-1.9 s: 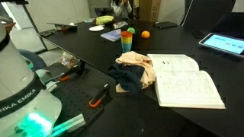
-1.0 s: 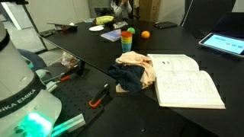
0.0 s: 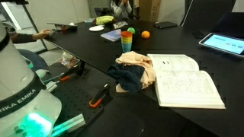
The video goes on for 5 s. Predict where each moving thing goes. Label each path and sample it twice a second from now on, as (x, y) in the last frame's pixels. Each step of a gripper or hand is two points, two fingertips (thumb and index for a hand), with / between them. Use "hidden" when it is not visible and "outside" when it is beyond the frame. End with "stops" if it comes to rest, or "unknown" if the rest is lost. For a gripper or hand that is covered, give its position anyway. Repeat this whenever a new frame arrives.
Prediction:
hand on the right: (13, 32)/(18, 35) (20, 25)/(31, 27) (29, 26)/(40, 27) (38, 26)/(48, 27) (46, 25)/(55, 26) (53, 25)/(62, 28) (57, 29)/(67, 32) (60, 30)/(69, 34) (64, 31)/(71, 36) (66, 30)/(73, 35) (66, 31)/(74, 34)
gripper: outside outside outside outside outside outside/(112, 1) outside/(118, 6) (133, 7)/(120, 12) (133, 10)/(119, 14) (132, 14)/(118, 18) (132, 13)/(119, 17)

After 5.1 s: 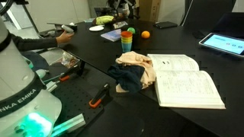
hand on the right: (66, 31)/(74, 34) (56, 34)/(66, 36) (44, 33)/(55, 35) (33, 32)/(46, 35) (40, 40)/(50, 43) (46, 42)/(55, 45) (49, 39)/(58, 41) (37, 31)/(49, 33) (17, 18)/(33, 23) outside outside
gripper: (132, 13)/(119, 17) (132, 14)/(120, 16) (135, 11)/(121, 13) outside (124, 5)/(107, 7) (119, 14)/(102, 15) (121, 15)/(105, 16) (124, 15)/(108, 16) (124, 15)/(108, 16) (124, 15)/(108, 16) (125, 17)/(110, 18)

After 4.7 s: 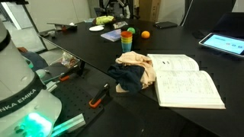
hand on the right: outside outside (14, 5)/(28, 8) (14, 4)/(28, 8) (15, 6)/(28, 10) (19, 8)/(32, 12) (24, 10)/(36, 14) (27, 9)/(39, 13) stops
gripper: (124, 15)/(109, 16) (125, 21)/(111, 23) (128, 32)/(115, 33) (130, 32)/(117, 33) (130, 32)/(117, 33) (127, 33)/(115, 34) (123, 36)/(111, 37) (123, 38)/(111, 39) stops

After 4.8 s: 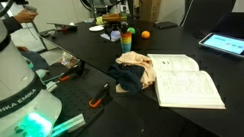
blue cup: (126, 46) (126, 46) (126, 46) (125, 46) (124, 46) (122, 46) (122, 45) stops
lime green cup: (126, 43) (126, 43) (126, 43) (125, 43) (124, 43) (122, 43) (122, 42) (122, 40) (123, 39) (123, 37) (124, 34)
yellow cup: (126, 41) (126, 41) (126, 41) (125, 41) (124, 40) (122, 40) (122, 39) (122, 38) (123, 36) (123, 34) (124, 31)
orange cup: (126, 38) (126, 38) (126, 38) (125, 38) (123, 38) (122, 37) (122, 36) (122, 35) (123, 33) (123, 31) (124, 28)
hand on the right: (26, 9)/(38, 14) (27, 8)/(39, 13) (28, 8)/(40, 13) (27, 7)/(39, 13) (29, 5)/(39, 11) (30, 4)/(40, 9) (28, 2)/(37, 7) (25, 0)/(32, 4) outside outside outside
gripper: (122, 39)/(111, 40) (122, 39)/(111, 40) (122, 39)/(111, 40) (121, 40)/(112, 40) (118, 41)/(115, 41) (118, 39)/(116, 39) (118, 39)/(117, 39) (118, 36)/(117, 37) (119, 32)/(118, 32) stops

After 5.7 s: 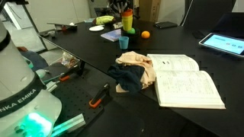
lime green cup: (127, 24) (126, 25) (119, 33) (112, 41) (110, 44) (109, 48) (109, 50) (114, 47) (111, 50) (107, 51) (106, 51)
yellow cup: (127, 21) (126, 22) (119, 30) (112, 38) (110, 41) (109, 45) (109, 47) (113, 45) (110, 47) (107, 48) (106, 48)
orange cup: (127, 17) (126, 17) (119, 25) (112, 33) (110, 37) (109, 41) (109, 43) (113, 41) (110, 43) (107, 44) (106, 45)
hand on the right: outside outside outside (7, 6)/(20, 10) (11, 10)/(24, 14) (14, 13)/(26, 17) (13, 10)/(25, 14) (13, 12)/(25, 15) (18, 13)/(29, 18) (21, 13)/(31, 18) (21, 13)/(32, 18)
gripper: (123, 18)/(122, 19) (123, 18)/(121, 18) (113, 29)/(111, 29) (108, 35)/(106, 35) (105, 38)/(104, 38) (105, 43)/(103, 43) (104, 44)/(103, 44) (109, 43)/(108, 43) (106, 45)/(104, 46) (102, 45)/(101, 45) (103, 46)/(99, 46)

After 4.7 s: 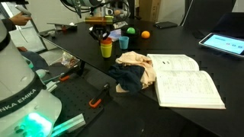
lime green cup: (106, 51) (106, 51) (106, 51) (106, 51) (106, 51) (108, 50) (109, 49) stops
yellow cup: (106, 48) (106, 48) (106, 48) (106, 48) (106, 48) (108, 48) (109, 46) (110, 43) (111, 38) (111, 33) (108, 29)
orange cup: (106, 45) (105, 45) (105, 45) (105, 45) (105, 45) (108, 44) (109, 43) (110, 40) (111, 35) (111, 29) (107, 25)
hand on the right: (21, 13)/(32, 18) (20, 12)/(33, 17) (17, 8)/(30, 14) (14, 6)/(26, 12) (13, 7)/(24, 13) (11, 6)/(23, 11) (9, 3)/(21, 7) (7, 1)/(17, 4) (3, 0)/(10, 4) outside outside
gripper: (102, 45)/(101, 45) (104, 47)/(97, 47) (107, 45)/(95, 45) (109, 42)/(96, 42) (108, 42)/(99, 42) (104, 43)/(103, 43) (104, 41)/(103, 41) (105, 38)/(104, 38) (106, 35)/(105, 35) (107, 27)/(106, 27) (101, 23)/(100, 23)

